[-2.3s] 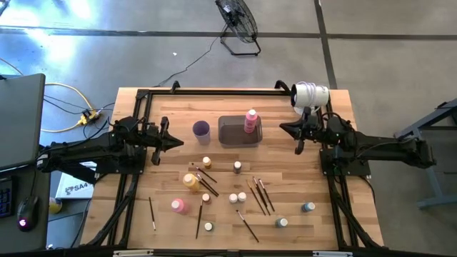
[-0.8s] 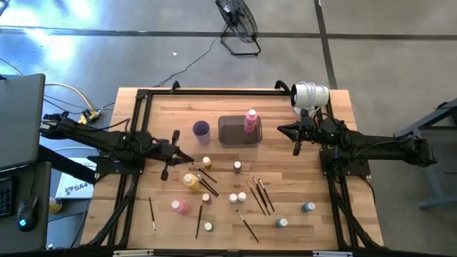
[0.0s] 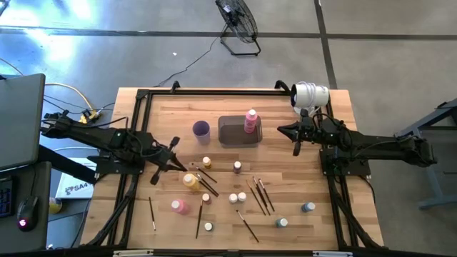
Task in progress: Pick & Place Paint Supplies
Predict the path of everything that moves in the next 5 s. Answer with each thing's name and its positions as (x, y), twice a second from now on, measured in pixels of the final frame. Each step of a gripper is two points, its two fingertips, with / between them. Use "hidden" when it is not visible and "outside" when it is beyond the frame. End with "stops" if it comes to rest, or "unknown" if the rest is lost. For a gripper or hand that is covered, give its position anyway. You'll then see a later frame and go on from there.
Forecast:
large yellow paint bottle: (191, 182) (191, 182) (191, 182) (192, 183) (192, 183) (193, 183) (193, 181) (192, 177) (189, 167) (201, 149) (213, 131)
robot's left gripper: (187, 172)/(186, 172) (189, 172)/(184, 181) (191, 176)/(184, 185) (195, 177)/(189, 187) (195, 177)/(189, 187) (194, 179)/(190, 185) (195, 176)/(193, 182) (194, 171)/(192, 176) (188, 155)/(187, 161) (196, 135)/(197, 141) (217, 112)/(218, 119)

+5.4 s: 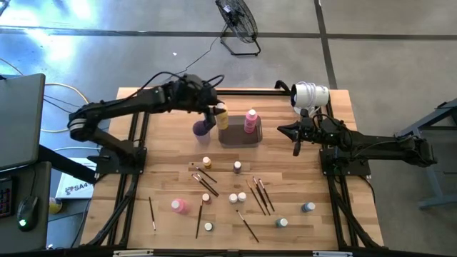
large yellow paint bottle: (222, 116) (232, 117) (234, 119) (235, 121) (237, 121) stops
robot's left gripper: (225, 104)/(226, 110) (235, 106)/(236, 111) (237, 108)/(238, 113) (240, 110)/(241, 115) (241, 109)/(243, 114) (241, 109)/(242, 114) (243, 113)/(244, 117) stops

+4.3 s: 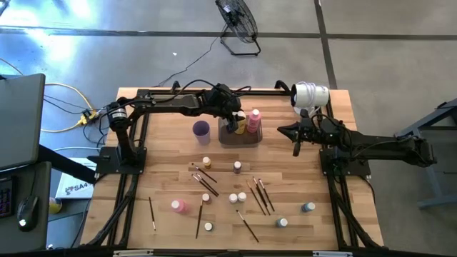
robot's left gripper: (242, 112)/(244, 118) (242, 112)/(244, 119) (242, 109)/(244, 121) (245, 108)/(247, 120) (239, 107)/(241, 118) (239, 104)/(240, 109) (232, 112)/(232, 113) (216, 123)/(216, 123) (215, 123)/(215, 123) (226, 117)/(226, 118) (235, 117)/(235, 117)

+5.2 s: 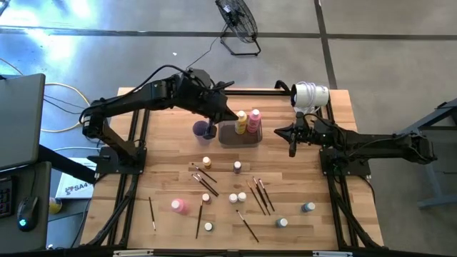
robot's left gripper: (237, 117)/(237, 117) (238, 116)/(238, 117) (238, 114)/(238, 114) (210, 109)/(210, 109) (219, 118)/(219, 118) (227, 119)/(227, 119) (227, 120)/(227, 120) (216, 119)/(216, 119) (188, 126)/(188, 126) (181, 136)/(181, 136) (184, 137)/(184, 137)

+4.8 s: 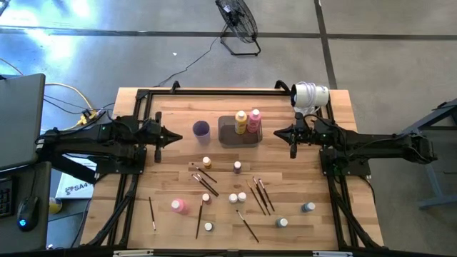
robot's left gripper: (183, 137)/(183, 137) (184, 138)/(184, 138) (184, 139)/(184, 139) (185, 147)/(185, 147) (191, 149)/(191, 152) (193, 154)/(191, 163) (193, 159)/(189, 167) (195, 161)/(192, 169) (194, 161)/(192, 169) (194, 162)/(192, 167) (190, 166)/(190, 166)

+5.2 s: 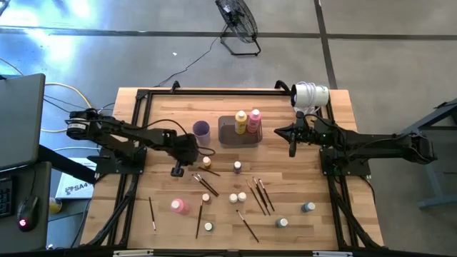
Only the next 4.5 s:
dark-handled paintbrush: (206, 170) (202, 168) (204, 164) (212, 161) (216, 158) (217, 157) (217, 157) (218, 156) stops
robot's left gripper: (190, 167)/(190, 167) (187, 162)/(187, 162) (189, 159)/(189, 159) (197, 155)/(197, 155) (199, 152)/(199, 152) (200, 152)/(200, 152) (200, 152)/(200, 152) (200, 150)/(200, 150) stops
robot's right gripper: (274, 130)/(274, 130) (274, 130)/(274, 130) (274, 130)/(274, 130) (273, 131)/(273, 131) (266, 138)/(266, 138) (244, 148)/(244, 148) (241, 150)/(241, 150) (232, 152)/(232, 152) (233, 155)/(232, 148) (230, 160)/(229, 152)

